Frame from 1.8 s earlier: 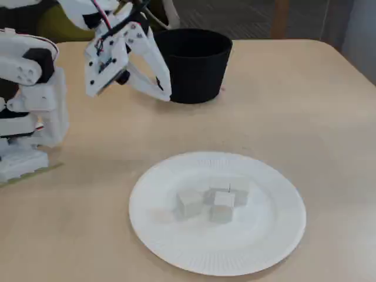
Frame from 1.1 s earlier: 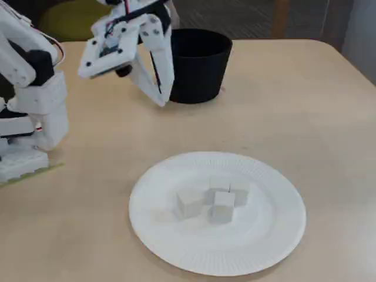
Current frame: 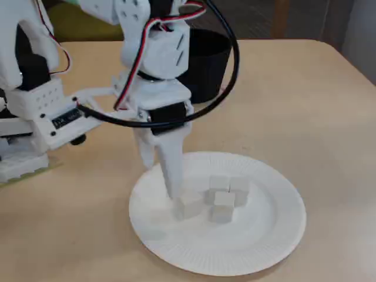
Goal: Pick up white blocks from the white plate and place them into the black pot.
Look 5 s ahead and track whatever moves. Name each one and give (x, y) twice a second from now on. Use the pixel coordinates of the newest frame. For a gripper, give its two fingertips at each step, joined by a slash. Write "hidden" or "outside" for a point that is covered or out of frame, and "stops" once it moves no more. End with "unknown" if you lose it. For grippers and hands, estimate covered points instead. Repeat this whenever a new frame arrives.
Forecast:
white block: (190, 203) (193, 203) (196, 204) (199, 204) (197, 148) (195, 91) (193, 35) hidden hidden hidden hidden
gripper: (139, 165)/(160, 197) (164, 188)/(182, 212) (176, 197)/(187, 213) (195, 207)/(202, 215) (249, 45)/(265, 37) (182, 18)/(188, 10) (191, 46)/(198, 38) (198, 43)/(200, 41) (193, 123)/(193, 123) (158, 180)/(206, 184) (189, 194)/(242, 201)

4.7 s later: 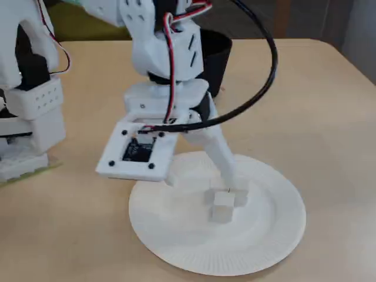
gripper: (173, 184)/(226, 190) (194, 198)/(244, 204) (207, 204)/(248, 210) (217, 211)/(232, 214) (285, 45)/(302, 32) outside (183, 34)/(189, 25) (184, 47)/(199, 22) (207, 42)/(207, 42) (170, 104)/(170, 104) (152, 132)/(153, 138)

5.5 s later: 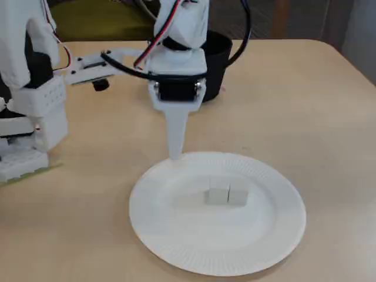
white block: (219, 190) (219, 190) (219, 190) (219, 190) (218, 190) (230, 181) (309, 40) hidden hidden (186, 30) hidden
gripper: (162, 141)/(161, 157) (175, 148)/(172, 173) (194, 163)/(191, 189) (204, 173)/(201, 196) (206, 182)/(204, 192) (216, 176)/(216, 187) (304, 49)/(322, 41) outside (186, 23)/(191, 16) (182, 37)/(187, 31) (196, 29)/(196, 28)

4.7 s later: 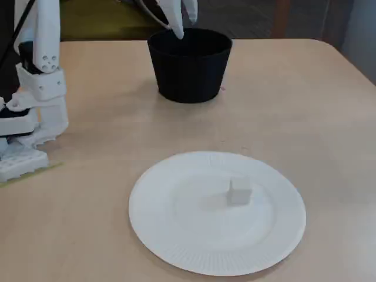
white block: (240, 191) (240, 191) (240, 191) (240, 191) (240, 191) (240, 191) (237, 191) (320, 72) hidden hidden (177, 32)
gripper: (182, 37)/(194, 24) (223, 38)/(223, 38) (217, 136)/(217, 136) (211, 163)/(231, 157) (213, 182)/(253, 176) (220, 193)/(254, 191) (228, 197)/(243, 197) (320, 88)/(336, 75) outside (182, 15)/(184, 4) (177, 42)/(181, 33)

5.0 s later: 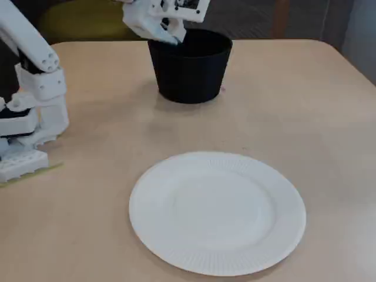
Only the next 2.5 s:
gripper: (177, 42)/(181, 33) (189, 35)/(191, 31) outside (155, 36)/(155, 36) (157, 121)/(157, 121) (152, 133)/(152, 133)

